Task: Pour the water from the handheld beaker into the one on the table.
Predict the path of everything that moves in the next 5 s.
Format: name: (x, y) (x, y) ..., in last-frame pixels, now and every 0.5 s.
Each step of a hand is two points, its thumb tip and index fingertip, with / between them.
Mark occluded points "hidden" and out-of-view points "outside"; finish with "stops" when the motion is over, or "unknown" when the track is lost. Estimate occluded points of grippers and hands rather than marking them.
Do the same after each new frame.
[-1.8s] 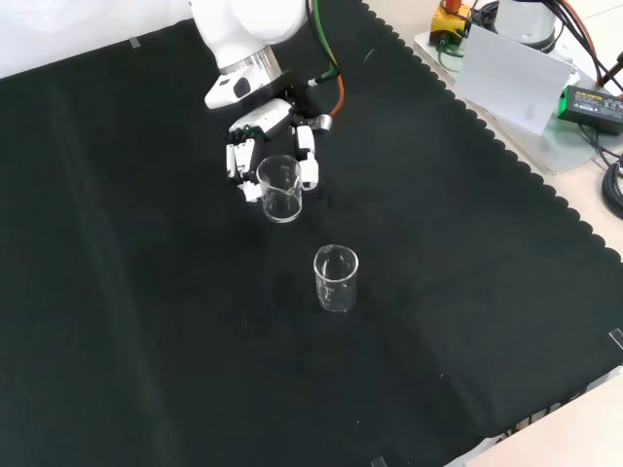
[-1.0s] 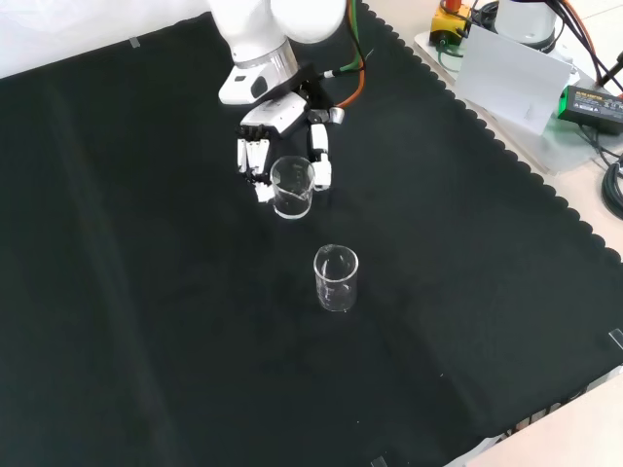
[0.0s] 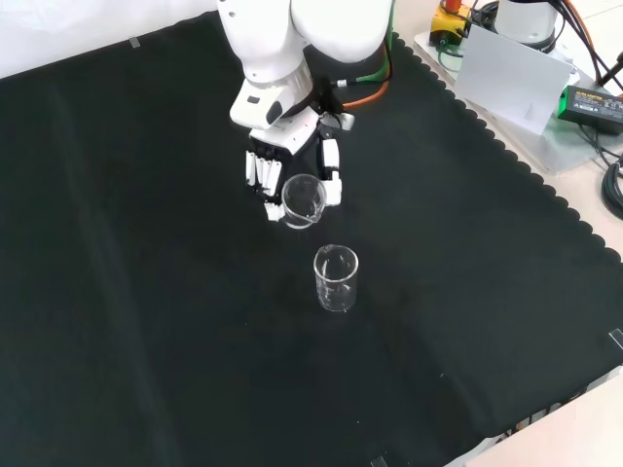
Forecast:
clear glass beaker: (303, 201) (311, 209) (318, 216) (319, 216) (321, 216) (324, 217) stops
white five-fingered robot hand: (332, 200)/(276, 216) (339, 208)/(284, 225) (346, 215)/(291, 233) (346, 215)/(292, 233) (348, 214)/(293, 233) (350, 216)/(296, 234) stops

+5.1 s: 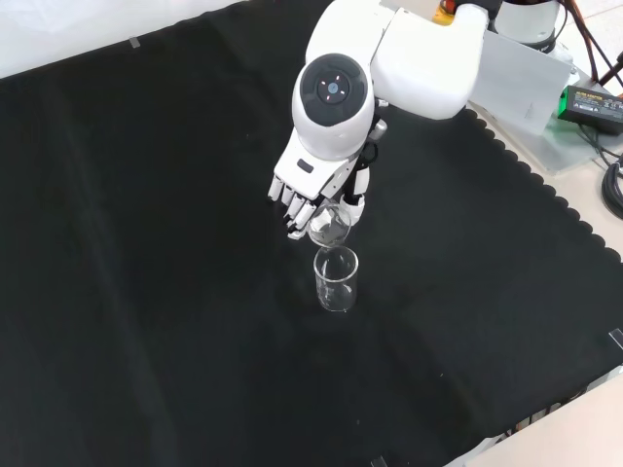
white five-fingered robot hand: (352, 219)/(297, 235) (354, 217)/(298, 234) (356, 216)/(300, 234) (356, 217)/(300, 235) (356, 219)/(301, 236) (355, 216)/(299, 234) (353, 214)/(298, 232) (353, 217)/(297, 235) (354, 223)/(297, 242) (357, 229)/(300, 248) (357, 225)/(302, 245)

